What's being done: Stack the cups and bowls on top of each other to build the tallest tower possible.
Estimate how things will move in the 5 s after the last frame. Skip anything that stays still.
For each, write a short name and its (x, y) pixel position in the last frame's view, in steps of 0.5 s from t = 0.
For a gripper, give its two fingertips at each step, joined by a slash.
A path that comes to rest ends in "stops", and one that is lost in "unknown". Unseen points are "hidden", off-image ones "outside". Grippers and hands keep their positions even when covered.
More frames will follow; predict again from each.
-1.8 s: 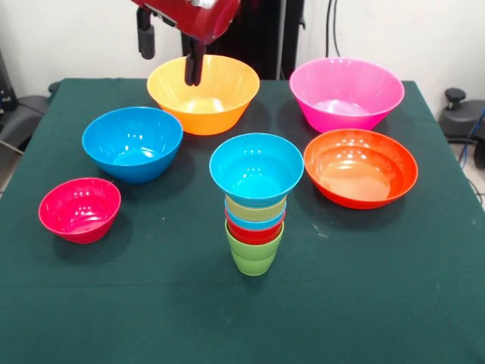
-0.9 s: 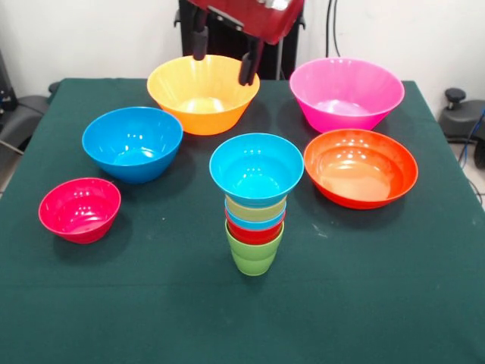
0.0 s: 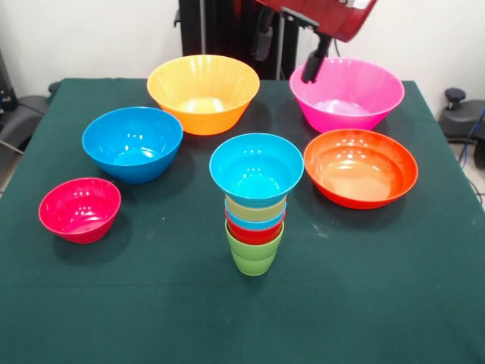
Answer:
gripper: (302, 82)/(266, 64) (320, 93)/(286, 77) (341, 107)/(308, 91) (375, 103)/(343, 86) (389, 109)/(357, 92) (383, 118)/(352, 100) (382, 117)/(351, 99) (377, 92)/(346, 75) (351, 43)/(321, 25) (280, 24)/(255, 5) (197, 51)/(176, 32)

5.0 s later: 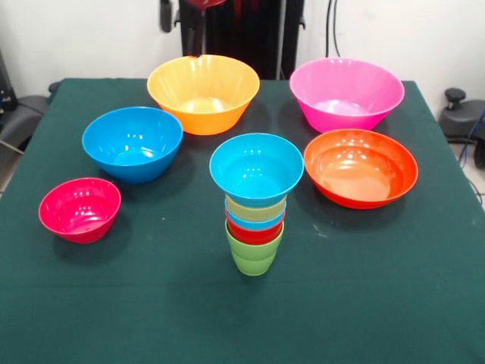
large blue bowl: (133, 144) (133, 144) (133, 144) (133, 144) (133, 144) (133, 144) (133, 144) (133, 146) (133, 146) (129, 146) (114, 140)
gripper: (198, 51)/(176, 32) (160, 83)/(140, 67) (139, 114)/(119, 99) (146, 138)/(125, 125) (175, 156)/(153, 145) (187, 157)/(165, 147) (196, 163)/(174, 154) (196, 164)/(175, 155) (190, 161)/(169, 153) (181, 160)/(162, 152) (162, 156)/(160, 155)

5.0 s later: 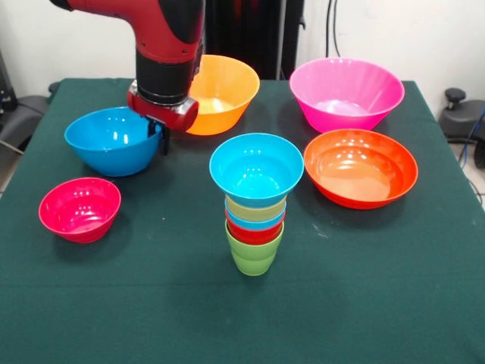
large blue bowl: (114, 140) (111, 139) (102, 126) (92, 120) (86, 114) (83, 105) (81, 97) (98, 101) (133, 115) (161, 111) (162, 106)
gripper: (162, 156)/(160, 155) (157, 153)/(156, 153) (149, 140)/(149, 140) (139, 137)/(139, 137) (138, 136)/(138, 136) (144, 129)/(144, 129) (147, 122)/(147, 122) (166, 127)/(166, 127) (200, 141)/(200, 141) (226, 139)/(226, 139) (228, 134)/(228, 134)

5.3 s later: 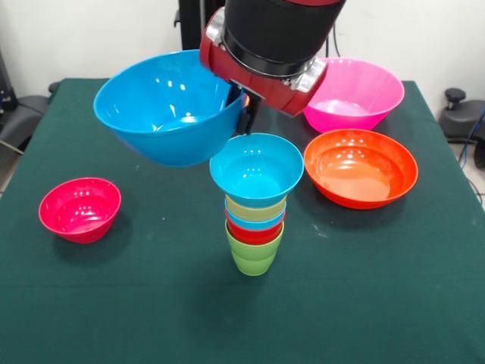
large blue bowl: (171, 107) (189, 105) (214, 102) (235, 97) (244, 99) (247, 117) (251, 126) (248, 131) (246, 139) (252, 147) (249, 146)
gripper: (236, 133)/(236, 133) (257, 130)/(257, 130) (281, 127)/(281, 127) (299, 122)/(299, 122) (312, 120)/(312, 120) (310, 139)/(310, 139) (315, 151)/(315, 151) (308, 154)/(308, 154) (305, 162)/(305, 162) (309, 170)/(309, 170) (306, 169)/(306, 169)

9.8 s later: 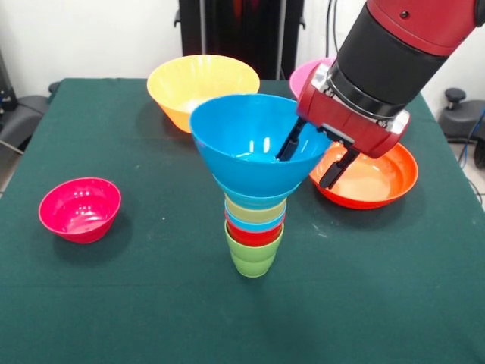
gripper: (321, 187)/(290, 169) (318, 192)/(287, 173) (320, 192)/(289, 174) (322, 191)/(291, 173) (320, 171)/(290, 152) (322, 147)/(291, 127) (327, 139)/(295, 119) (330, 139)/(298, 119) (339, 130)/(306, 110) (337, 85)/(306, 63) (357, 59)/(324, 36)

